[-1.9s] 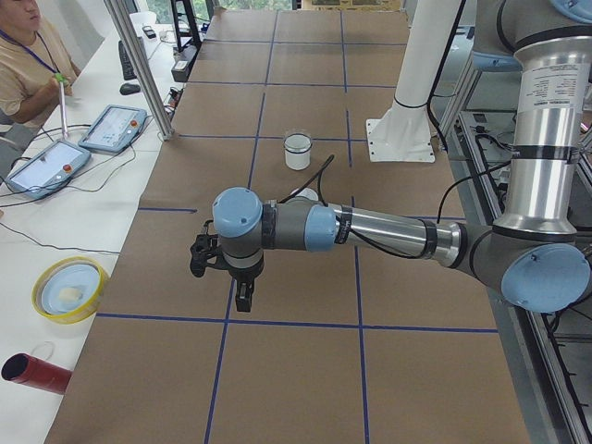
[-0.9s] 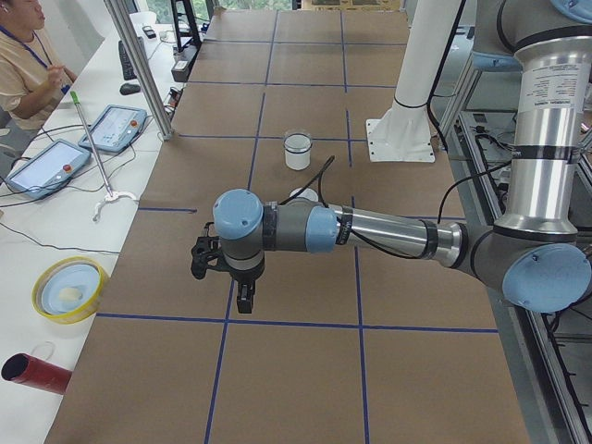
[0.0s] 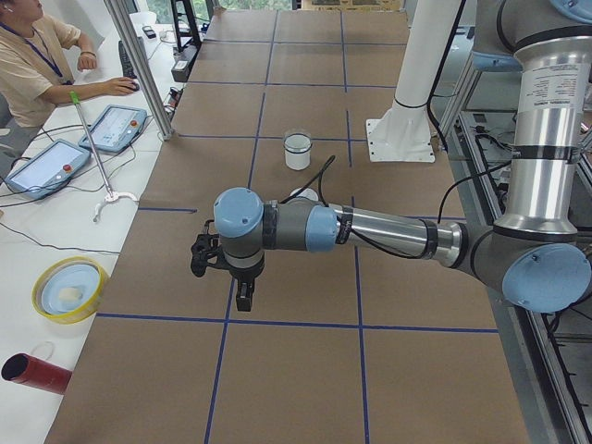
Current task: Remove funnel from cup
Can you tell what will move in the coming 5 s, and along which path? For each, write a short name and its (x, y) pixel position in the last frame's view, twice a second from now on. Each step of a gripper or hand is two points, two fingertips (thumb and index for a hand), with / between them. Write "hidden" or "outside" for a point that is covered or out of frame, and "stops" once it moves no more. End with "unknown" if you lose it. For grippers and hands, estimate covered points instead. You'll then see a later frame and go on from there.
human hand on the right: (80, 68)/(83, 69) (85, 74)/(90, 76) (88, 78)/(92, 80) (88, 78)/(92, 80) (88, 78)/(92, 80) (87, 78)/(92, 80) (87, 78)/(92, 80) (93, 73)/(98, 74) (104, 64)/(110, 64) (115, 55)/(121, 55) (119, 52)/(126, 51)
robot's left gripper: (247, 304)/(252, 270) (246, 297)/(250, 263) (250, 239)/(250, 211) (254, 179)/(252, 157) (273, 159)/(271, 144) (290, 155)/(287, 142) (298, 155)/(295, 143) (299, 155)/(296, 146) stops

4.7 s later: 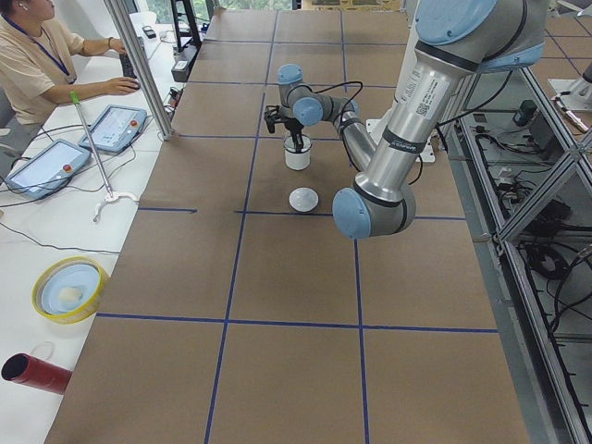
clear funnel: (298, 141) (297, 140) (297, 139) (290, 136) (270, 127) (250, 118) (229, 127) (209, 142) (192, 156) (202, 160) (213, 164)
robot's left gripper: (299, 154)/(298, 149) (299, 152)/(298, 149) (299, 151)/(299, 150) (299, 146)/(299, 146) (291, 137)/(291, 136) (263, 129)/(263, 128) (225, 136)/(224, 135) (199, 160)/(199, 159) (199, 170)/(199, 169) (212, 175)/(212, 174) (217, 182)/(217, 179)

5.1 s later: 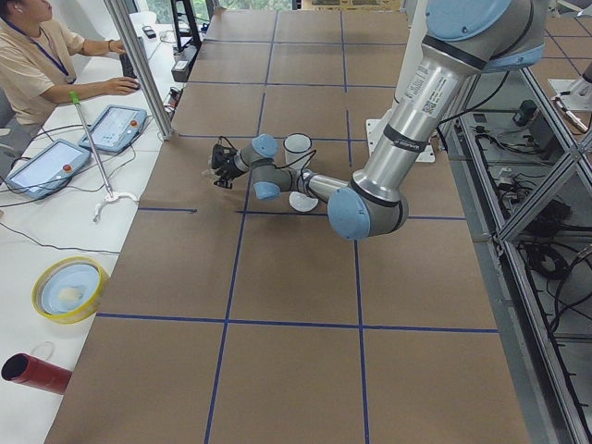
white round lid: (303, 199) (303, 199) (303, 199) (303, 199) (303, 199) (303, 199) (303, 199) (303, 197) (301, 183) (298, 164) (296, 145)
human hand on the right: (119, 53)/(126, 53) (119, 57)/(127, 57) (119, 61)/(127, 61) (119, 63)/(128, 62) (119, 63)/(128, 62) (119, 63)/(128, 62) (119, 61)/(127, 60) (117, 51)/(123, 44) stops
robot's left gripper: (217, 184)/(218, 177) (226, 183)/(227, 162) (258, 182)/(257, 162) (294, 189)/(290, 170) (308, 198)/(304, 181) (307, 201)/(304, 186) (307, 202)/(304, 191) (306, 200)/(305, 192) (303, 180)/(301, 172) (299, 141)/(296, 135) (297, 138)/(294, 133)

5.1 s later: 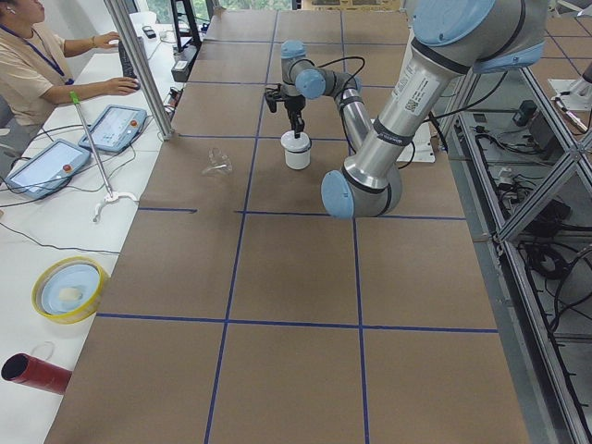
human hand on the right: (117, 47)/(122, 40) (118, 49)/(123, 44) (119, 50)/(125, 47) (119, 51)/(126, 50) (119, 51)/(126, 50) (119, 51)/(126, 50) (119, 51)/(126, 50) (119, 56)/(126, 54) (119, 60)/(126, 57) (119, 63)/(127, 60) (120, 65)/(129, 62)
robot's left gripper: (298, 139)/(295, 134) (300, 138)/(298, 133) (300, 138)/(297, 133) (300, 140)/(297, 134) (300, 139)/(298, 134) (301, 141)/(297, 131) (297, 143)/(293, 130) (264, 152)/(264, 137) (225, 199)/(232, 180) (210, 286)/(222, 257) (222, 331)/(234, 296)

